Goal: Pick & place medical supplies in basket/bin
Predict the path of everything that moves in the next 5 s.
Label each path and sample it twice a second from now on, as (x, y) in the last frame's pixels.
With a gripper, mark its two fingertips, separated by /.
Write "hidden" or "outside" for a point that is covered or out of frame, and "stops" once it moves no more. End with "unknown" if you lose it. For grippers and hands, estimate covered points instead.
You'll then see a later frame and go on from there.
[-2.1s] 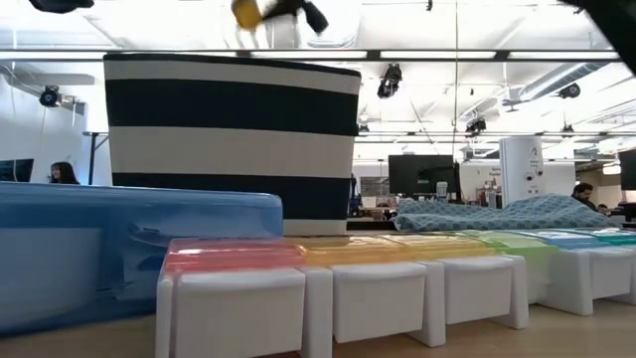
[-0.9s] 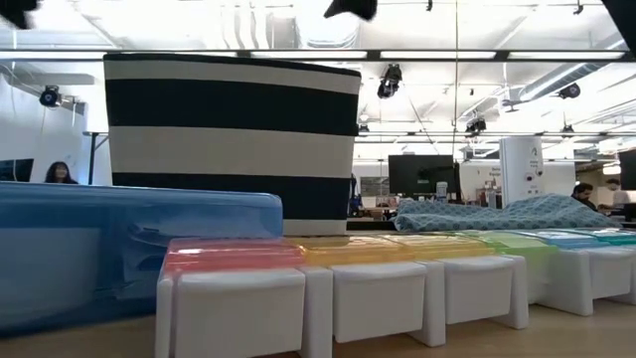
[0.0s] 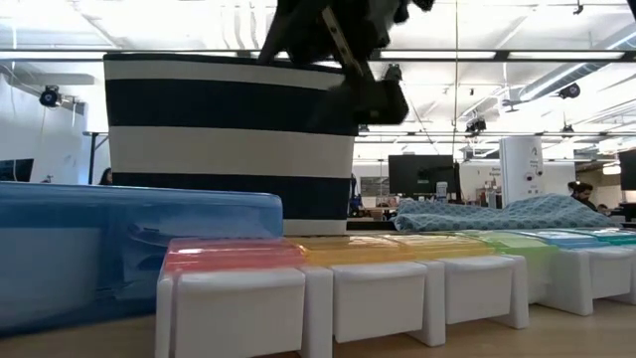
blue first aid kit: (129, 254) (129, 254) (134, 254) (139, 254) (143, 253) (159, 253) (167, 222) (173, 183) (210, 26) (255, 43) hidden
rainbow pill organizer: (407, 284) (407, 284) (407, 284) (413, 286) (421, 289) stops
robot's left gripper: outside outside outside (27, 275)/(98, 198) outside/(28, 192) (4, 320)/(84, 232) (119, 290)/(171, 230) (145, 244)/(187, 183) (177, 43)/outside outside outside
robot's right gripper: (268, 58)/(306, 121) (266, 119)/(305, 181) (293, 152)/(329, 215) (295, 169)/(325, 245) (300, 181)/(340, 260) (274, 184)/(317, 261) (213, 143)/(254, 224) (215, 126)/(238, 183) outside/(218, 7) (257, 20)/(266, 37) (240, 88)/(252, 110)

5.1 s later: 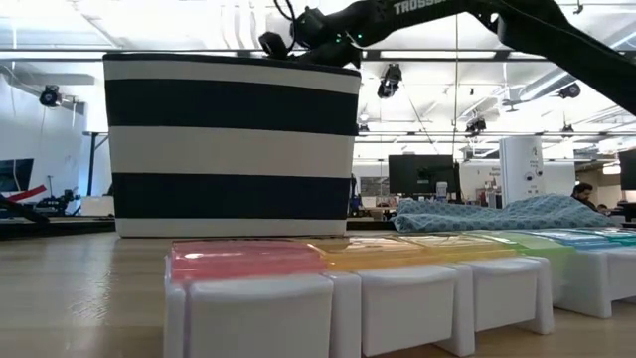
rainbow pill organizer: (421, 289) (421, 289) (421, 289) (421, 289) (421, 289) (421, 289) (347, 206) hidden hidden hidden hidden
striped fabric basket: (232, 146) (232, 146) (232, 146) (232, 146) (232, 146) (232, 146) (232, 146) (232, 146) (232, 146) (245, 145) (245, 145)
robot's right gripper: (244, 90)/(258, 114) (318, 27)/(322, 50) (503, 39)/(446, 60) outside/(558, 132) outside/(501, 220) outside/(507, 282) (489, 264)/(444, 253) (317, 34)/(330, 49) (269, 79)/(283, 89) (286, 85)/(300, 98) outside/(357, 11)

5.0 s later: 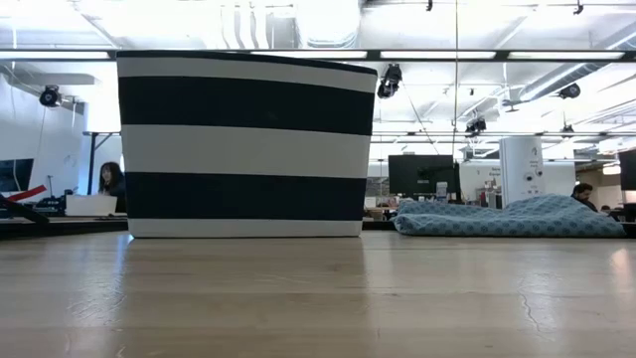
robot's left gripper: outside outside (182, 24)/outside (142, 18)/outside (158, 71)/(129, 28) (159, 97)/(134, 55) stops
robot's right gripper: outside/(357, 11) outside/(381, 5) outside/(442, 6) outside outside/(460, 5) (505, 28)/(471, 76) (526, 25)/(484, 70) (542, 29)/(497, 71) (538, 46)/(495, 83) stops

